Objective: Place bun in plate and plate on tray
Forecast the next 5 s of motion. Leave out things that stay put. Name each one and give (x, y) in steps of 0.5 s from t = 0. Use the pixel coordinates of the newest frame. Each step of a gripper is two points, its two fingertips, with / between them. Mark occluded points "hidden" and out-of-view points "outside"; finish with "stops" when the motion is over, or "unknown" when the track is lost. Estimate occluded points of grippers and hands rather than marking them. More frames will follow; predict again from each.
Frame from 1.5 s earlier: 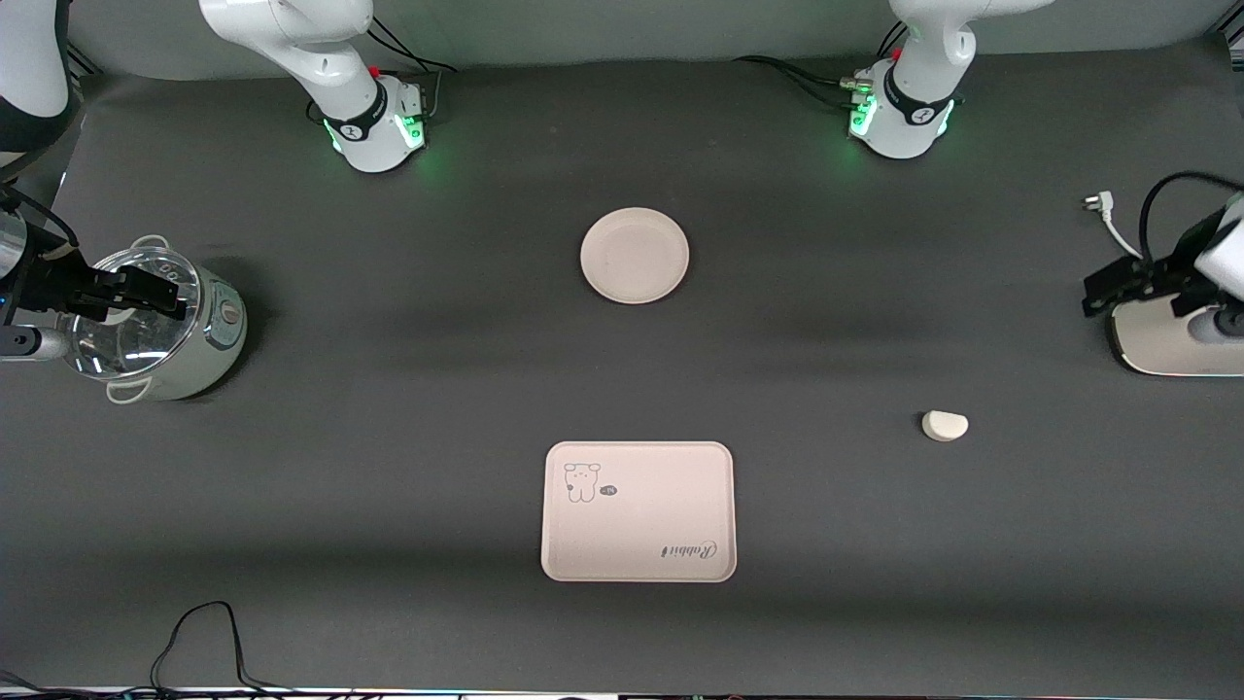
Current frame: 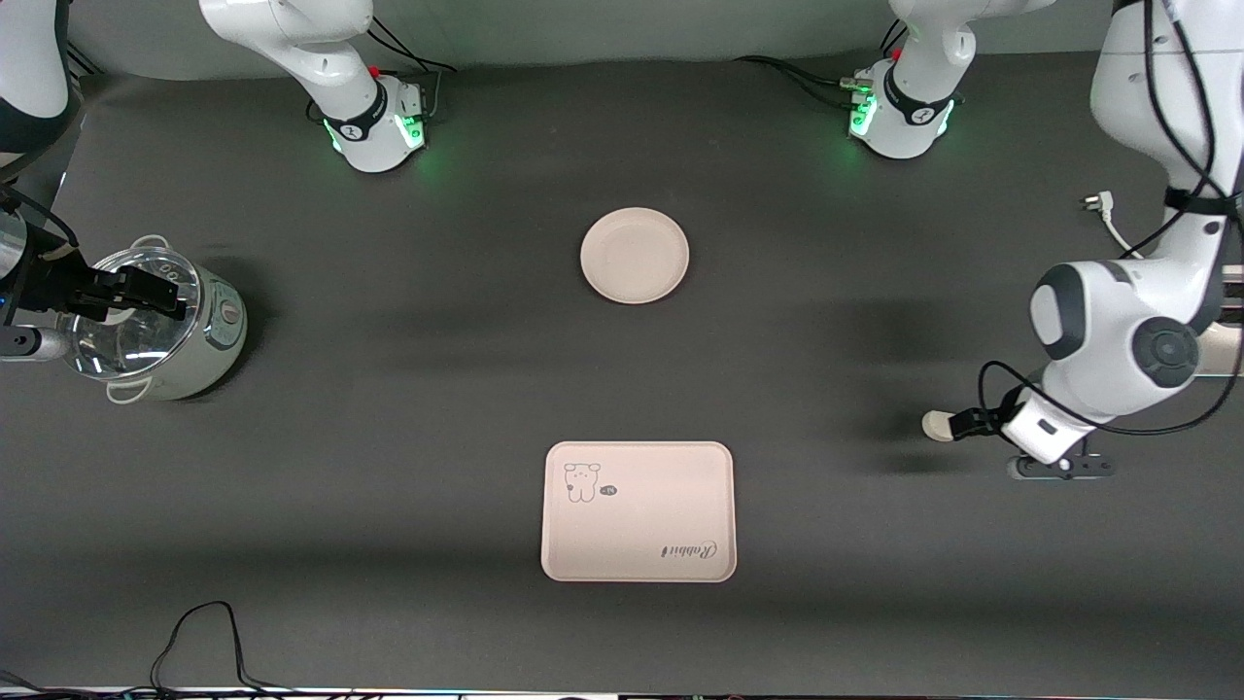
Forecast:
small white bun: (945, 426) (945, 426) (945, 426) (945, 426) hidden hidden hidden hidden hidden (630, 259) (630, 259)
robot's left gripper: (954, 436)/(1010, 435) (931, 436)/(983, 435) (925, 431)/(961, 431) (939, 431)/(956, 430) (907, 364)/(927, 362) (732, 281)/(751, 278) (637, 253)/(655, 251) (633, 266)/(652, 263) (620, 259)/(663, 254) (643, 279)/(694, 268) (802, 337)/(865, 324)
robot's right gripper: (109, 314)/(180, 313) (109, 314)/(180, 313) (109, 314)/(180, 313) (109, 314)/(180, 313) (109, 314)/(180, 313) (109, 314)/(180, 313) (109, 314)/(180, 313) (109, 314)/(180, 313) (109, 314)/(180, 313) (111, 314)/(182, 313) (171, 309)/(240, 304)

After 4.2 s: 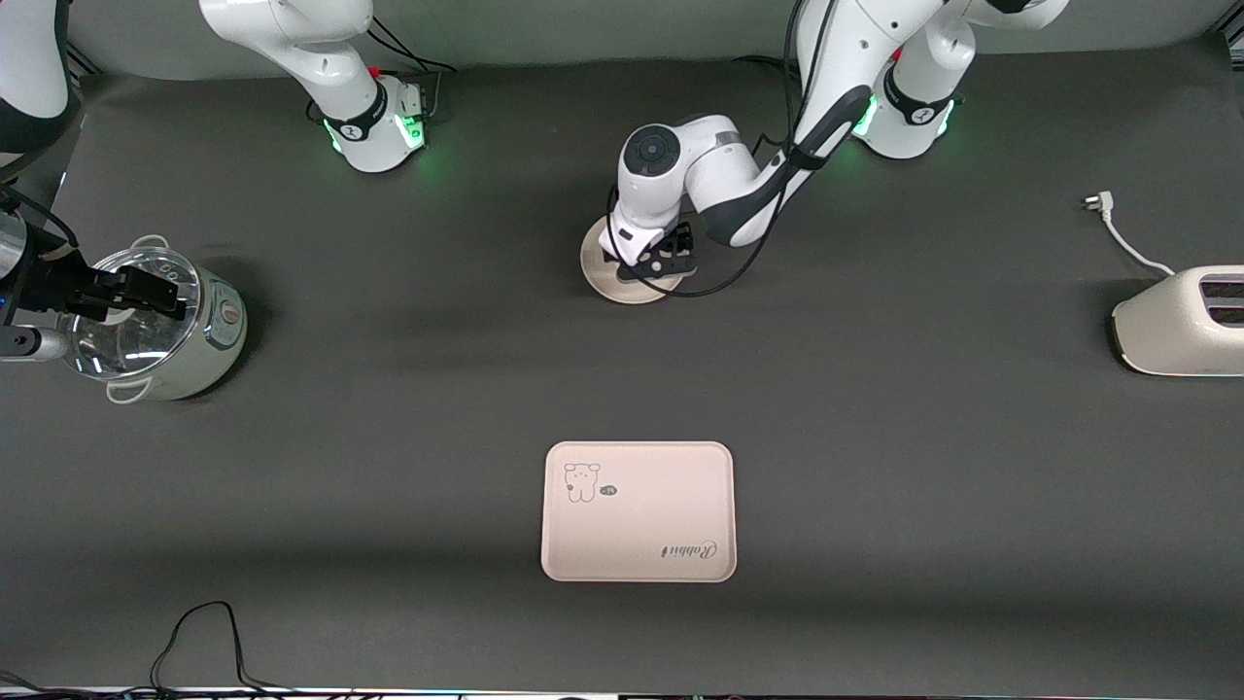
robot's left gripper: (622, 263)/(670, 256) (670, 292)/(726, 282) (880, 343)/(946, 330) (1049, 323)/(1127, 314) (1113, 296)/(1196, 294) (1104, 296)/(1186, 294) stops
robot's right gripper: (109, 314)/(180, 313) (122, 315)/(193, 312) (213, 295)/(283, 289) (361, 228)/(432, 225) (480, 165)/(548, 158) (498, 151)/(561, 141) (531, 206)/(586, 199) (550, 245)/(599, 239) (561, 269)/(606, 263) (559, 270)/(603, 264) (566, 266)/(593, 263)

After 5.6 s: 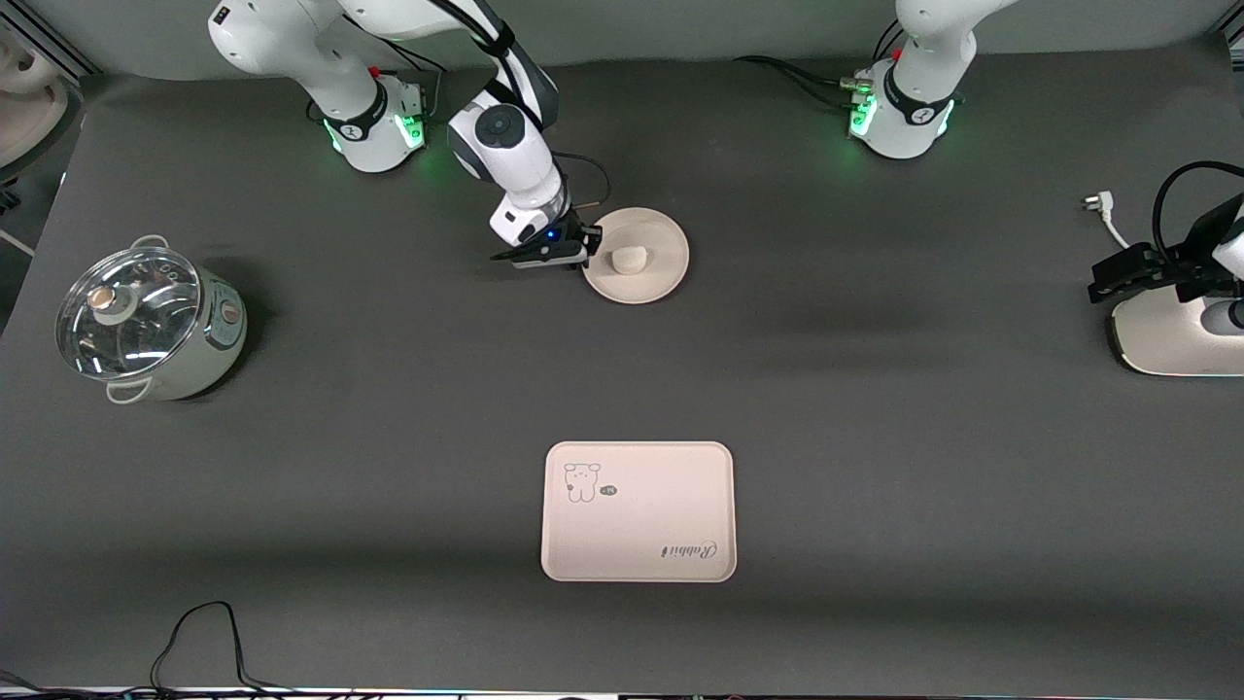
small white bun: (630, 259) (631, 264) (632, 276) (637, 334) (641, 392) (646, 450) (649, 510) stops
round cream plate: (634, 255) (637, 261) (640, 274) (645, 331) (650, 388) (656, 447) (658, 508) stops
robot's right gripper: (574, 265)/(585, 264) (579, 265)/(581, 265) (584, 266)/(586, 265) (581, 247)/(583, 246) (576, 321)/(579, 321) (585, 441)/(588, 441) (591, 498)/(593, 498) (590, 503)/(592, 504) (589, 499)/(600, 502) (552, 486)/(599, 497) (411, 426)/(474, 440)

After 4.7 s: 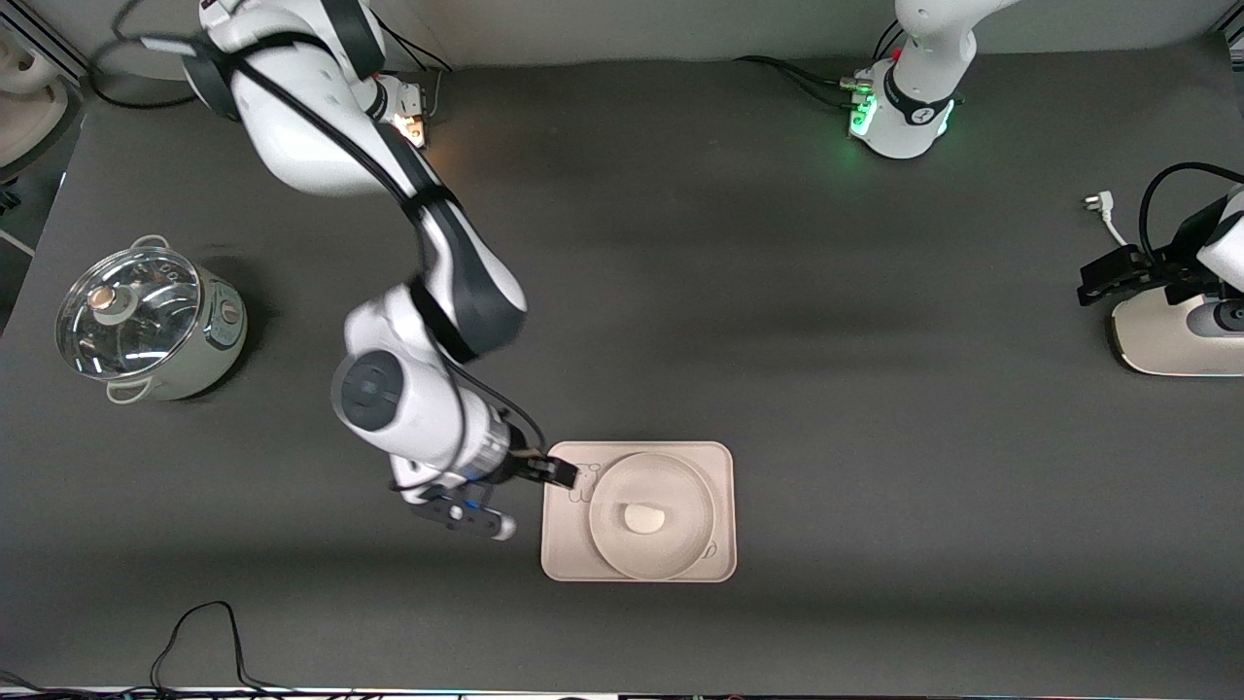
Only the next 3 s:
robot's right gripper: (513, 468)/(568, 482) (325, 395)/(389, 402) (146, 320)/(216, 315) (106, 321)/(178, 317) (92, 319)/(168, 316) stops

